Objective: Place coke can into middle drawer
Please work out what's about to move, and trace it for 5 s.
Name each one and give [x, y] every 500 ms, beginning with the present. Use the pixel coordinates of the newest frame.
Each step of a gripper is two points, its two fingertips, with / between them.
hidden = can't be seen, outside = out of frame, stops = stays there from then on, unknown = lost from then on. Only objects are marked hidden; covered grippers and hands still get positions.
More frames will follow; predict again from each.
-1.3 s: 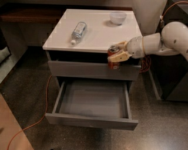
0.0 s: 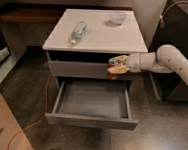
red coke can: [113, 69] [111, 73] [108, 81] [107, 88] [106, 93] [104, 96] [102, 96] [98, 97] [95, 99] [94, 100] [93, 100]
robot gripper: [108, 70]/[111, 60] [106, 74]/[108, 64] [103, 82]/[106, 73] [103, 90]/[105, 81] [101, 95]/[104, 86] [100, 99]/[103, 90] [98, 99]/[100, 90] [94, 99]/[97, 91] [91, 101]/[93, 92] [90, 102]/[92, 94] [89, 103]/[92, 94]

